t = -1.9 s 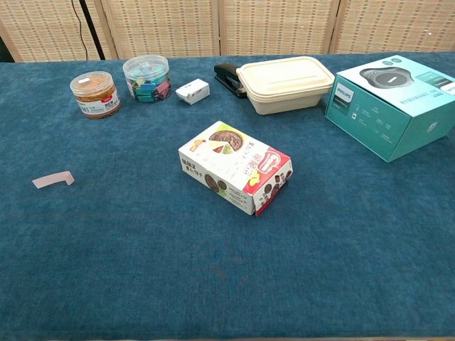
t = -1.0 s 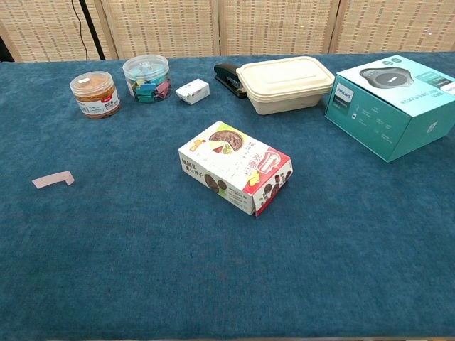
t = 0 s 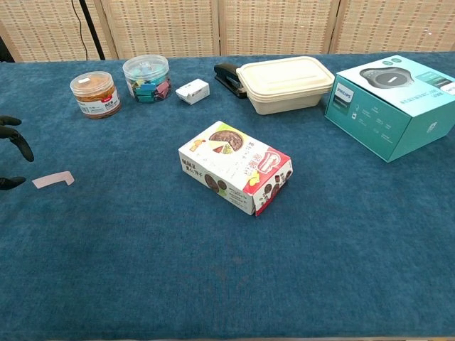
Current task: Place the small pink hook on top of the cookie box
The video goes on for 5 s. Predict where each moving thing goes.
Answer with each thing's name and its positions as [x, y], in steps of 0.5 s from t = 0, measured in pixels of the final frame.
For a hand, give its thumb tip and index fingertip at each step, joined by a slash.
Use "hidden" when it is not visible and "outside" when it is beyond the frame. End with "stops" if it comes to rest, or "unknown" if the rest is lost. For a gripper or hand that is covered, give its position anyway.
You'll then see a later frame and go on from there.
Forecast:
small pink hook strip: [54, 179] [54, 179] [54, 179] [54, 178] [53, 183] [84, 134] [124, 105] [176, 115] [207, 130] [217, 137] [221, 139]
left robot hand: [24, 180]/[31, 160] [35, 187]/[39, 170] [41, 185]/[46, 175] [43, 183]/[46, 177] [45, 182]/[47, 178] [76, 127]/[80, 124] [117, 94]/[122, 92] [171, 102]/[176, 101] [203, 118]/[207, 117] [212, 121]/[234, 93] [166, 104]/[203, 27]

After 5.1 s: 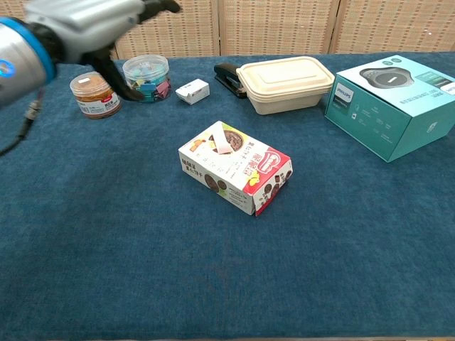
right robot hand: outside outside [454, 117]/[413, 70] [326, 134]/[268, 99] [242, 112]/[211, 128] [230, 109]/[210, 124] [232, 122]/[217, 140] [240, 132]/[225, 146] [249, 135]/[234, 151] [244, 141]/[231, 158] [248, 138]/[238, 156]

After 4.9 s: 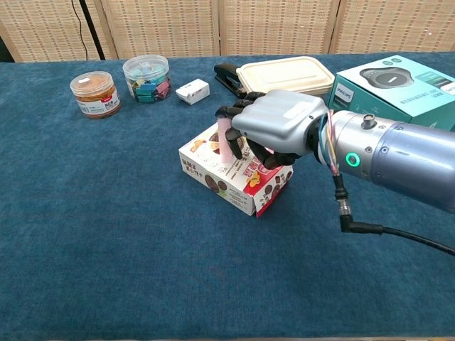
right robot hand: [249, 139]/[239, 157] [246, 134]/[235, 151] [230, 126]/[219, 141] [221, 140]/[208, 155] [223, 149]/[210, 161] [229, 146]/[219, 157] [232, 145]/[223, 154] [239, 145]/[230, 154] [237, 146]/[230, 156] [243, 146]/[235, 155] [239, 148]/[231, 157]

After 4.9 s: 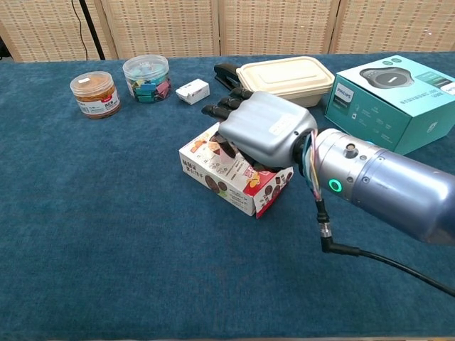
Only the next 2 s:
right robot hand: [241, 148]/[233, 156] [230, 151]/[225, 160] [269, 143]/[257, 148] [362, 109]/[341, 87] [454, 75]/[424, 26]

